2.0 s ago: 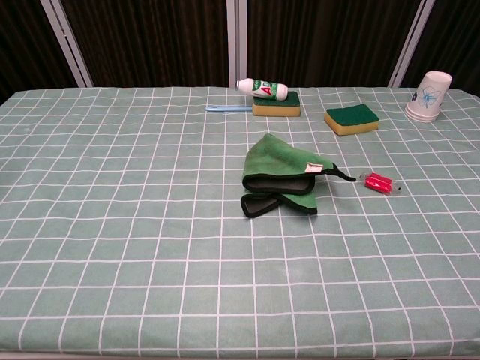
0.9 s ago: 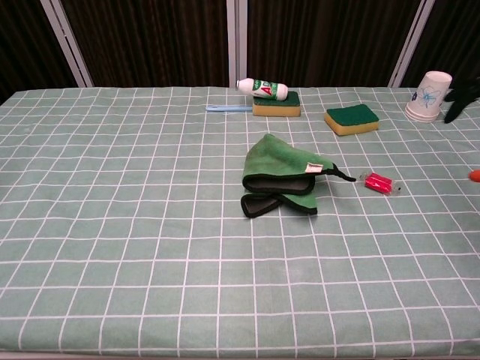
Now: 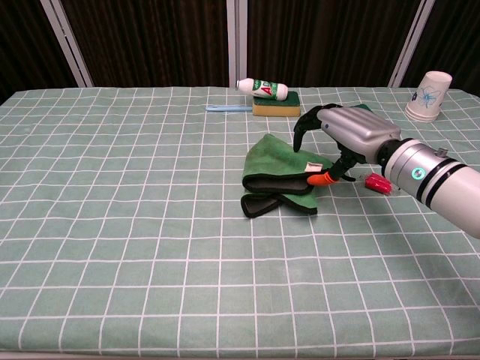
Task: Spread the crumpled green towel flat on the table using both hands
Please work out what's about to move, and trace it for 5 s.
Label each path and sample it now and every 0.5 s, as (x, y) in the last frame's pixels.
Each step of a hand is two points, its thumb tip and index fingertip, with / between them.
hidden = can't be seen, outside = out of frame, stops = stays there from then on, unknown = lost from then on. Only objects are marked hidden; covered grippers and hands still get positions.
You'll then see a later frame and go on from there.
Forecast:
green towel with black edging: (281, 175) (284, 174) (287, 157) (294, 119) (278, 82) (243, 104) (217, 107) (199, 91) (222, 66) (199, 101) (183, 126)
left robot hand: outside outside outside outside (65, 111)/(55, 92) (86, 110)/(72, 93) (112, 103)/(88, 120) (132, 93)/(101, 123) (137, 93)/(106, 123) (142, 111)/(110, 136) (151, 140)/(123, 145)
right robot hand: (308, 180)/(296, 151) (308, 166)/(302, 153) (302, 120)/(298, 114) (294, 42)/(290, 32) outside (227, 12)/(222, 5) (183, 28)/(180, 18) outside outside (171, 32)/(166, 23) (160, 60)/(154, 49)

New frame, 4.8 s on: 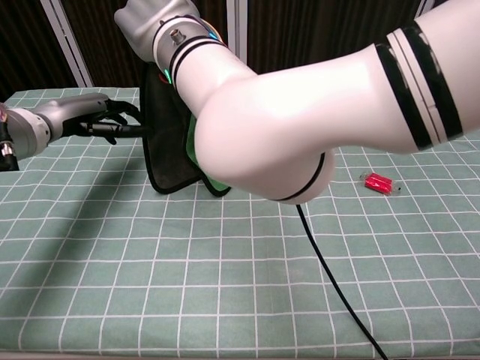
green towel with black edging: (182, 129) (184, 122) (186, 119) (185, 112) (180, 87) (176, 65) (185, 93) (179, 136) (172, 172) (172, 193) (168, 207)
left robot hand: (149, 131)/(115, 143) (155, 154)/(134, 147) (151, 166)/(144, 149) (127, 151)/(126, 139) (95, 98)/(93, 88) (72, 33)/(74, 23) (66, 73)/(68, 63) (50, 130)/(52, 120) (44, 169)/(48, 159) (51, 214)/(56, 172) (47, 232)/(52, 170)
right robot hand: (159, 69)/(151, 57) (163, 47)/(159, 36) (170, 34)/(167, 25) (187, 30)/(185, 19) (207, 11)/(207, 5) outside (227, 60)/(217, 49) (225, 86)/(214, 76) (226, 132)/(213, 123) (224, 174)/(212, 168) (222, 207)/(210, 201)

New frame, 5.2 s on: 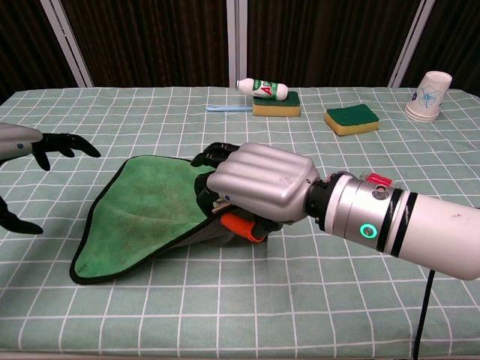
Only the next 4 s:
green towel with black edging: (167, 212) (169, 227) (175, 230) (177, 232) (178, 231) (185, 226) (197, 216) (202, 213) (202, 213)
left robot hand: (42, 231)/(48, 169) (31, 223)/(35, 164) (35, 203)/(31, 148) (31, 200)/(23, 148) (24, 202)/(16, 152) (21, 202)/(13, 152) (20, 201)/(12, 151) (18, 202)/(11, 152) outside
right robot hand: (222, 218)/(209, 213) (235, 292)/(173, 210) (262, 214)/(239, 169) (262, 174)/(259, 149) (250, 182)/(250, 161) (257, 173)/(254, 161) (264, 162)/(253, 138) (285, 149)/(261, 99) (312, 130)/(288, 74)

